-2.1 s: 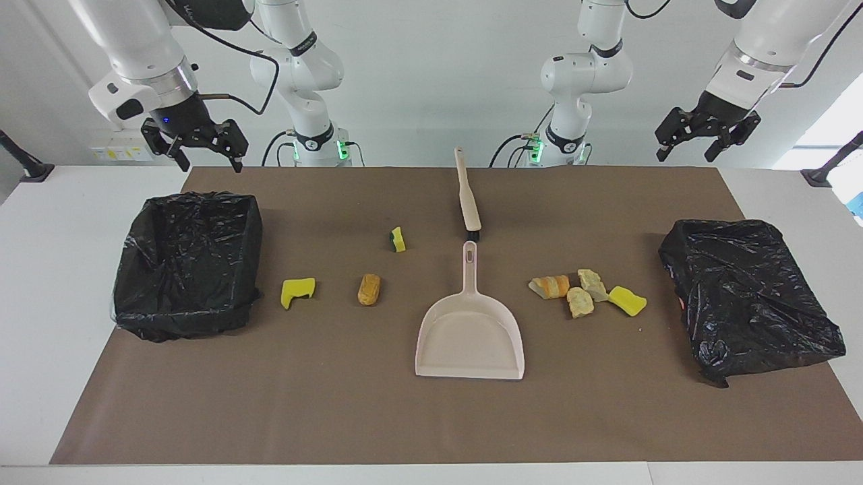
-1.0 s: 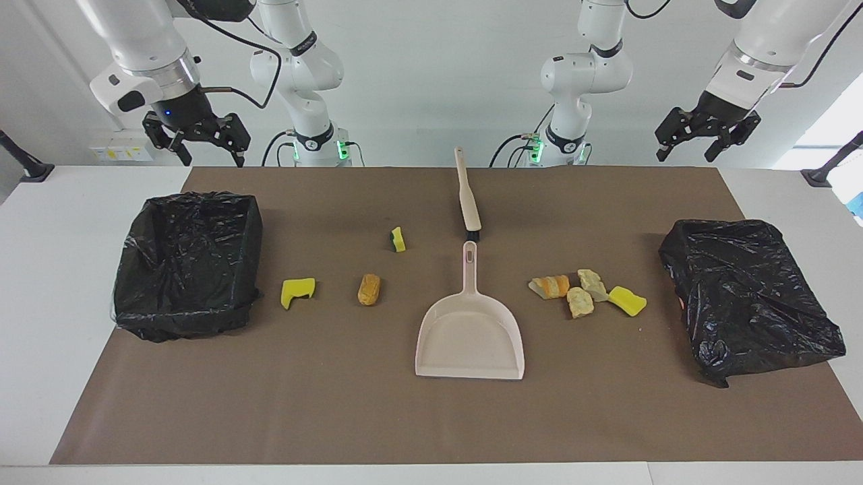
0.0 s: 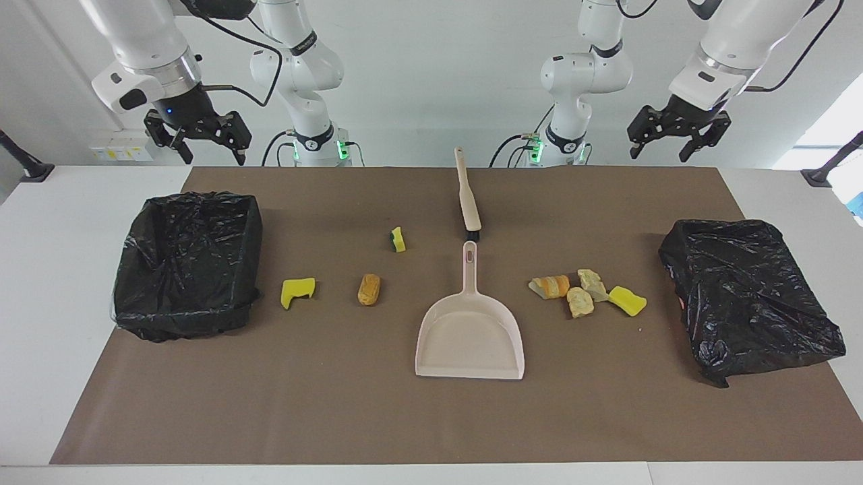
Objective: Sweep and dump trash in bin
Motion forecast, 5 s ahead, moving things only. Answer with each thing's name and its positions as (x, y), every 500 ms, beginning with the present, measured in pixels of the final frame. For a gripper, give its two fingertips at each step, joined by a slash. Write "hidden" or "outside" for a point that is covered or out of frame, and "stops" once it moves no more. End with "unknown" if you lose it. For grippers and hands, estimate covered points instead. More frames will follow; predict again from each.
beige hand brush: (468, 201) (468, 201) (468, 201) (468, 201) (468, 201) (468, 201) (473, 200) (504, 196) (575, 198) (643, 222) (659, 234)
robot's left gripper: (608, 150)/(653, 153) (520, 132)/(559, 132) (481, 155)/(516, 155) (452, 181)/(484, 179) (442, 171)/(473, 169) (445, 171)/(471, 169) (460, 169)/(469, 168) (490, 160)/(499, 160) (570, 155)/(579, 154) (630, 184)/(640, 183) (633, 189)/(643, 188)
robot's right gripper: (192, 160)/(240, 162) (192, 160)/(240, 162) (192, 160)/(240, 162) (192, 160)/(240, 162) (192, 160)/(240, 162) (192, 160)/(240, 162) (213, 170)/(262, 169) (284, 218)/(330, 218) (378, 254)/(421, 257) (445, 264)/(482, 271) (452, 270)/(482, 274)

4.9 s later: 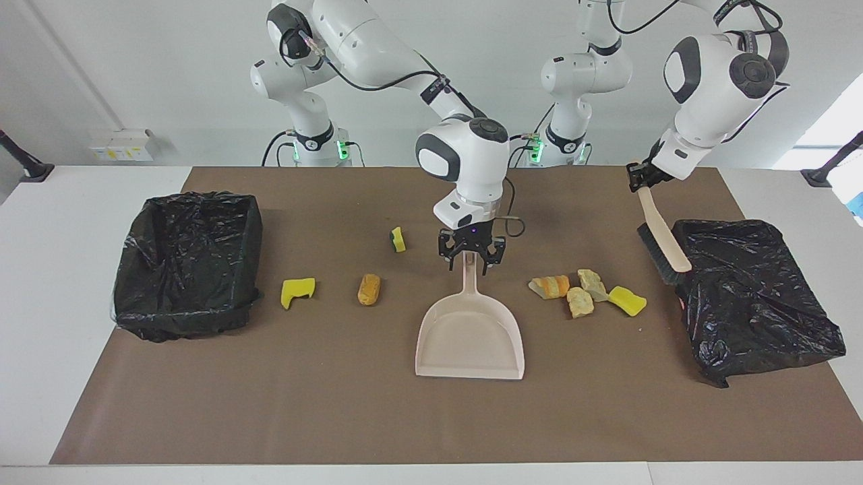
pale pink dustpan: (469, 329) (469, 329) (474, 327) (476, 318) (469, 307) (441, 284) (439, 279) (444, 280) stops
beige hand brush: (659, 234) (659, 234) (665, 234) (664, 238) (658, 243) (640, 257) (625, 261) (579, 261) (537, 253) (514, 243) (541, 242)
yellow sponge piece: (627, 300) (627, 300) (627, 300) (627, 300) (627, 300) (626, 300) (616, 299) (575, 291) (544, 287) (531, 282) (531, 279)
orange striped croissant: (549, 286) (549, 286) (549, 286) (549, 286) (549, 286) (549, 286) (546, 286) (531, 286) (510, 286) (500, 286) (500, 286)
pale oval bread piece: (580, 302) (580, 302) (580, 302) (580, 302) (580, 302) (580, 302) (577, 302) (559, 306) (536, 309) (526, 311) (527, 311)
pale bread chunk: (592, 284) (592, 284) (592, 284) (592, 284) (592, 284) (592, 284) (587, 283) (557, 277) (524, 270) (508, 265) (510, 261)
robot's left gripper: (634, 189)/(644, 188) (634, 189)/(644, 188) (637, 189)/(647, 187) (631, 199)/(641, 196) (619, 209)/(628, 206) (609, 221)/(618, 219) (597, 226)/(606, 224) (558, 221)/(568, 220) (522, 213)/(531, 213) (488, 201)/(497, 202) (526, 203)/(535, 201)
robot's right gripper: (452, 268)/(483, 273) (455, 272)/(477, 275) (462, 271)/(474, 271) (434, 255)/(447, 250) (401, 255)/(409, 246) (381, 265)/(383, 254) (395, 267)/(396, 256) stops

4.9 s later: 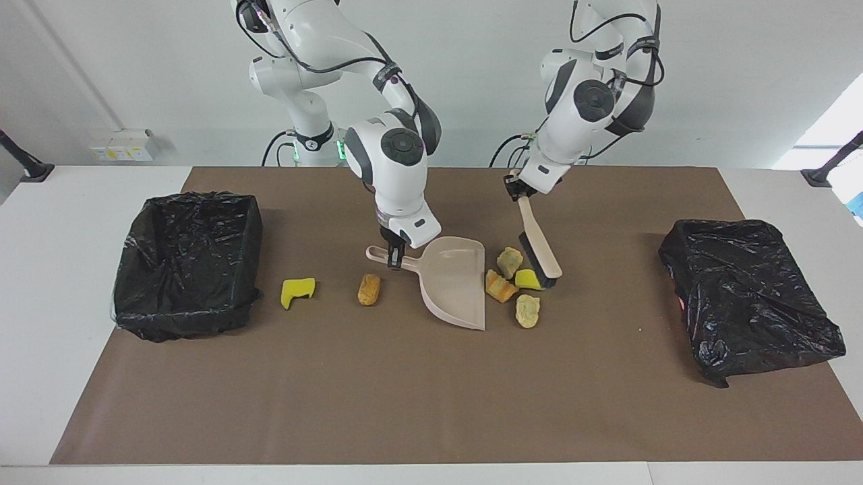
beige hand brush: (537, 241) (555, 245) (524, 253) (503, 252) (491, 247) (508, 232) (551, 248) (564, 272) (532, 273) (500, 264) (495, 256)
yellow sponge piece: (531, 279) (531, 279) (520, 285) (490, 287) (472, 285) (491, 272) (512, 269) (512, 269) (502, 263) (476, 256) (470, 251)
orange striped croissant: (500, 286) (500, 286) (498, 289) (466, 287) (447, 286) stops
pale oval bread piece: (527, 311) (527, 311) (526, 311) (526, 311) (526, 311) (526, 311) (526, 311) (526, 311) (517, 312) (495, 311) (483, 310)
pale bread chunk: (510, 261) (510, 261) (505, 263) (480, 262) (467, 262) (474, 256) (485, 256) (485, 256) (479, 251) (451, 254) (441, 257)
robot's left gripper: (513, 199)/(522, 198) (528, 209)/(536, 207) (499, 215)/(507, 214) (477, 214)/(486, 213) (477, 213)/(486, 214) (499, 188)/(509, 189) (542, 210)/(552, 211) (553, 234)/(562, 233) (504, 233)/(513, 232) (475, 223)/(484, 222) (478, 212)/(487, 212)

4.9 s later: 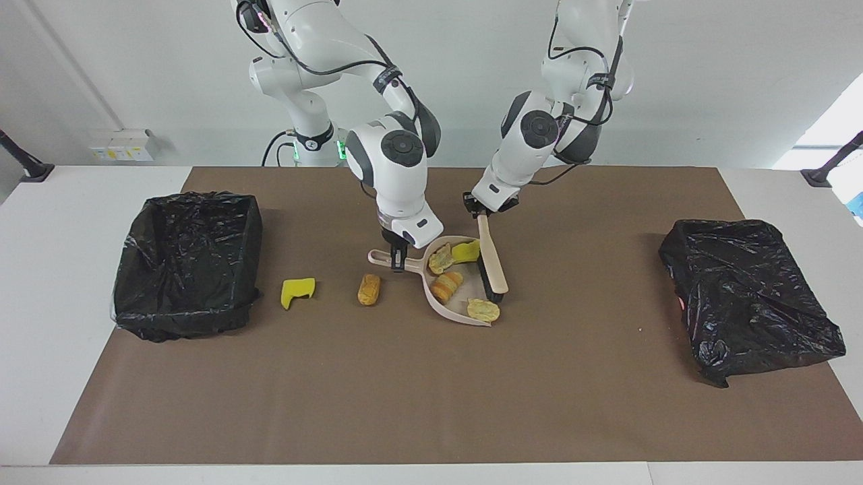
pale pink dustpan: (449, 279) (448, 278) (448, 278) (448, 277) (448, 276) (448, 276) (446, 277) (425, 284) (369, 283) (306, 266) (226, 247)
beige hand brush: (489, 256) (513, 256) (507, 251) (490, 243) (482, 233) (484, 218) (497, 204) (518, 204) (491, 218) (469, 222) (465, 222)
yellow sponge piece: (465, 251) (484, 252) (478, 248) (468, 251) (463, 251) (461, 251) (460, 251) (441, 257) (388, 253) (330, 236) (257, 220)
orange striped croissant: (446, 286) (445, 286) (445, 286) (444, 287) (444, 288) (445, 288) (444, 290) (422, 298) (365, 299) (303, 284) (225, 265)
pale oval bread piece: (483, 310) (482, 309) (481, 309) (481, 308) (481, 307) (481, 306) (481, 307) (462, 314) (406, 316) (345, 299) (264, 282)
pale bread chunk: (441, 257) (441, 257) (441, 257) (439, 261) (438, 263) (438, 264) (437, 265) (416, 272) (360, 270) (299, 253) (222, 234)
robot's left gripper: (475, 213)/(484, 213) (493, 215)/(503, 215) (487, 209)/(496, 209) (468, 203)/(477, 203) (472, 185)/(481, 185) (478, 167)/(487, 167) (500, 150)/(510, 150) (504, 165)/(514, 165) (471, 181)/(480, 180) (450, 187)/(459, 186) (453, 189)/(462, 188)
robot's right gripper: (398, 271)/(399, 260) (396, 271)/(397, 260) (396, 271)/(397, 260) (396, 271)/(397, 260) (396, 271)/(397, 260) (396, 271)/(397, 260) (396, 271)/(396, 260) (358, 284)/(359, 273) (302, 283)/(304, 270) (220, 262)/(223, 249) (104, 228)/(109, 215)

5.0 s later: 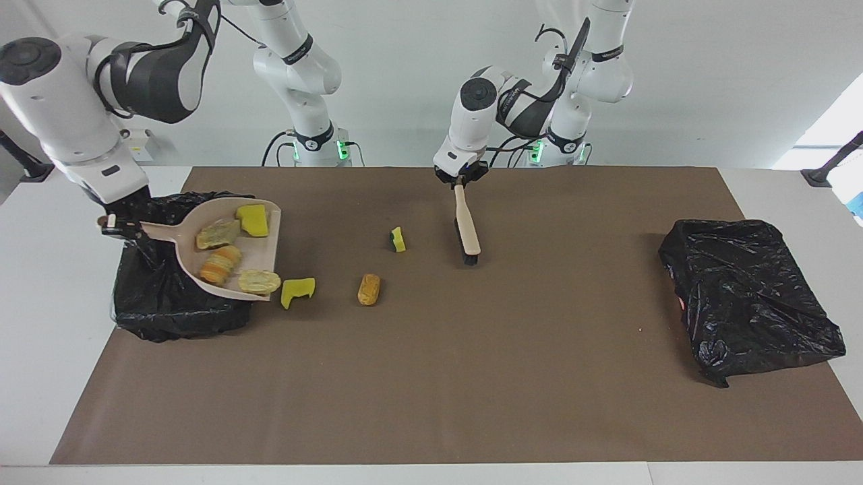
pale pink dustpan: (221, 247) (169, 233) (125, 220) (132, 217) (215, 242) (289, 279) (359, 310) (421, 324) (461, 330) stops
yellow sponge piece: (252, 220) (217, 216) (188, 215) (181, 221) hidden (177, 225) stops
pale oval bread piece: (259, 282) (230, 271) (208, 263) stops
pale bread chunk: (217, 233) (203, 236) (191, 240) (185, 247) hidden (185, 247) stops
robot's left gripper: (453, 189)/(462, 188) (453, 191)/(461, 191) (445, 192)/(469, 190) (462, 206)/(495, 201) (521, 202)/(557, 199) (585, 187)/(623, 187) (624, 167)/(664, 169) (644, 176)/(688, 179) (646, 197)/(691, 200) (606, 219)/(651, 223) (533, 235)/(576, 238)
robot's right gripper: (98, 226)/(103, 214) (53, 209)/(59, 197) (48, 189)/(54, 177) (57, 184)/(65, 173) (152, 198)/(163, 189) (240, 221)/(254, 215) (331, 253)/(345, 249) (418, 264)/(431, 263) (438, 278)/(463, 278) (356, 262)/(400, 256) (257, 242)/(306, 231)

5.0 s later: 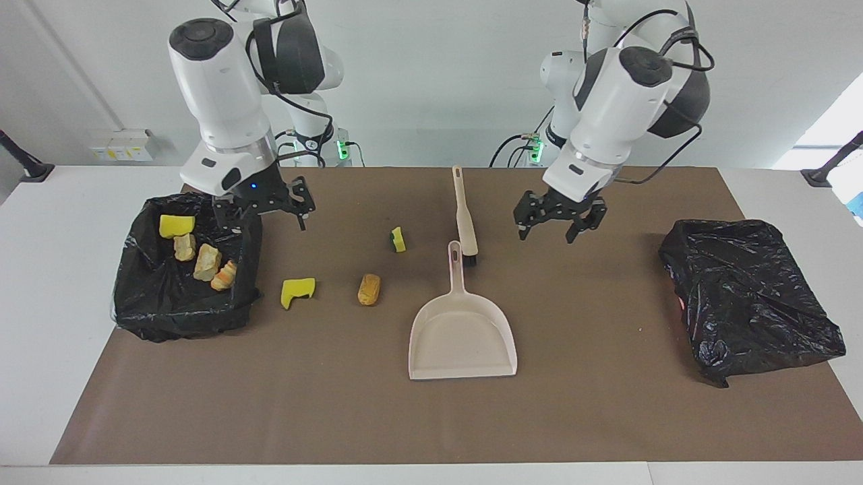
pale pink dustpan: (461, 330) (461, 330) (461, 330) (461, 330) (461, 330) (475, 326) (515, 317) (555, 304) (574, 286) (581, 274) (587, 269)
robot's left gripper: (527, 236)/(570, 239) (462, 261)/(502, 262) (443, 260)/(480, 260) (433, 264)/(470, 264) (442, 268)/(464, 268) (464, 264)/(476, 264) (509, 253)/(523, 255) (594, 235)/(608, 241) (629, 235)/(640, 244) (642, 234)/(650, 245) (649, 235)/(657, 245)
robot's right gripper: (253, 239)/(303, 229) (224, 217)/(276, 209) (205, 209)/(255, 207) (192, 189)/(241, 191) (201, 180)/(247, 181) (209, 184)/(256, 185) (275, 183)/(320, 180) (356, 181)/(397, 182) (440, 193)/(476, 196) (449, 192)/(482, 197) (446, 188)/(477, 191)

